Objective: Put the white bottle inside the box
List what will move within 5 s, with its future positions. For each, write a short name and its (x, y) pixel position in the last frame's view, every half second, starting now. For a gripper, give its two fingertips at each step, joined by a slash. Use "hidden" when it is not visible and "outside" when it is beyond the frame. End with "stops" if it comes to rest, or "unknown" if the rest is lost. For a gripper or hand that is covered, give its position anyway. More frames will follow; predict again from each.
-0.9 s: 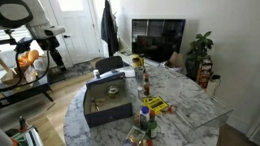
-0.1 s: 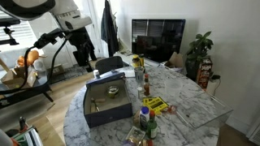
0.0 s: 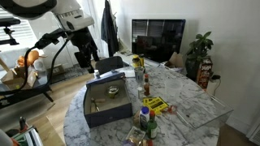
white bottle with blue cap: (144, 118) (144, 118) (144, 118) (144, 118) (144, 118) (144, 118) (144, 116) (145, 113) (145, 110) (133, 100) (120, 90)
gripper: (94, 73)/(98, 62) (98, 77)/(106, 65) (112, 88)/(123, 76) (128, 103)/(141, 94) (138, 104)/(150, 94) (141, 112)/(153, 103) (139, 114)/(152, 107) (143, 114)/(149, 110) (141, 108)/(146, 105) (127, 86)/(132, 83) (101, 76)/(105, 72)

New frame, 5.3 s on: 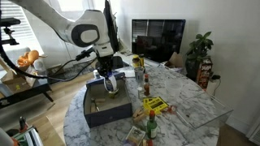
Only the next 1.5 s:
white bottle with blue cap: (111, 84) (116, 90) (120, 94) (120, 94)
gripper: (108, 80)/(111, 76) (116, 90)/(118, 86) (120, 91)/(122, 88) (110, 89)/(114, 82)

